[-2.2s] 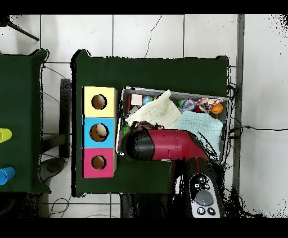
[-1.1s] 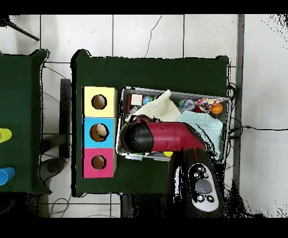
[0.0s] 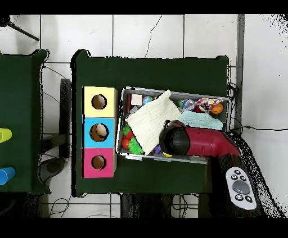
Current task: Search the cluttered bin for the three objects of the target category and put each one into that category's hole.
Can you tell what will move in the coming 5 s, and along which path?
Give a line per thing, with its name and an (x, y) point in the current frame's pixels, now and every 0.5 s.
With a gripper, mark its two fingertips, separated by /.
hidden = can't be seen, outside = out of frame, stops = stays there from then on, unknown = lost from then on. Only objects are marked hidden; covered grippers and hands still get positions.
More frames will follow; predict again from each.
light blue cloth: (198, 133) (198, 133) (199, 134) (200, 134) (202, 133) (198, 130) (192, 126) (186, 123) (183, 123) (186, 121) (194, 120)
gripper: (175, 123)/(184, 125) (188, 130)/(197, 132) (194, 137)/(203, 139) (197, 131)/(205, 133) (205, 130)/(205, 130) (198, 128)/(198, 128) (193, 124)/(193, 124) (189, 120)/(189, 120) (186, 123)/(186, 123) (200, 121)/(200, 121) (202, 121)/(202, 121)

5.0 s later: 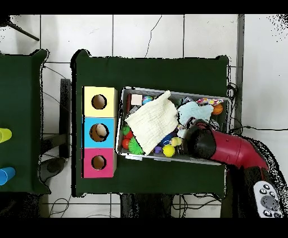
light blue cloth: (194, 120) (189, 121) (187, 121) (187, 120) (187, 120) (188, 121) stops
gripper: (200, 121)/(200, 121) (182, 124)/(182, 124) (178, 121)/(184, 123) (175, 117)/(184, 119) (167, 111)/(176, 113) (167, 101)/(177, 103) (165, 88)/(174, 89) (166, 86)/(175, 87) (175, 90)/(183, 92) (183, 93)/(191, 95) (184, 99)/(193, 102)

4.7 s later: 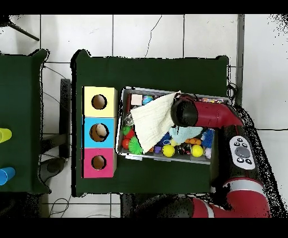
cream cloth: (154, 120) (153, 120) (152, 121) stops
gripper: (184, 95)/(192, 97) (183, 100)/(191, 102) (175, 99)/(183, 101) (168, 101)/(176, 103) (164, 100)/(172, 101) (161, 99)/(169, 101) (163, 97)/(171, 99) (168, 103)/(176, 105) (171, 105)/(179, 106) (172, 105)/(181, 107) (175, 107)/(184, 109)

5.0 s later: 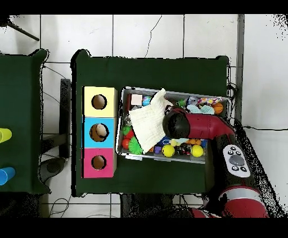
light blue cloth: (190, 123) (191, 123) (191, 123) (191, 122) (191, 122) (189, 118) (185, 106) (185, 103) (178, 104) (177, 103) (180, 104)
gripper: (175, 107)/(184, 109) (179, 110)/(188, 112) (181, 108)/(189, 110) (186, 106)/(192, 107) (188, 106)/(190, 107) (181, 90)/(184, 90) (177, 67)/(179, 67) (174, 102)/(176, 103) (160, 114)/(162, 115) (157, 110)/(164, 112) (164, 100)/(172, 102)

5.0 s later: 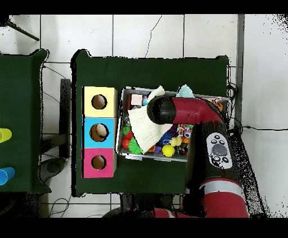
light blue cloth: (180, 104) (183, 106) (185, 107) (184, 108) (183, 108) (183, 108) (181, 108) stops
gripper: (164, 100)/(172, 102) (160, 108)/(169, 110) (163, 113)/(172, 116) (167, 99)/(176, 101) (167, 89)/(176, 92) (165, 95)/(174, 97) (163, 99)/(171, 102) (160, 103)/(169, 105) (163, 101)/(172, 103) (167, 106)/(175, 108) (167, 106)/(176, 108)

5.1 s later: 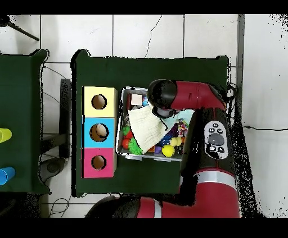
light blue cloth: (180, 109) (180, 108) (180, 107) (181, 106) (179, 105) (171, 100) (164, 92) (164, 97) (165, 104) (166, 108) (171, 106)
gripper: (167, 107)/(176, 109) (165, 110)/(174, 112) (164, 109)/(172, 110) (167, 100)/(170, 100) (169, 98)/(169, 98) (167, 88)/(168, 88) (166, 88)/(167, 88) (169, 100)/(169, 100) (169, 114)/(170, 115) (169, 123)/(170, 124) (179, 105)/(180, 105)

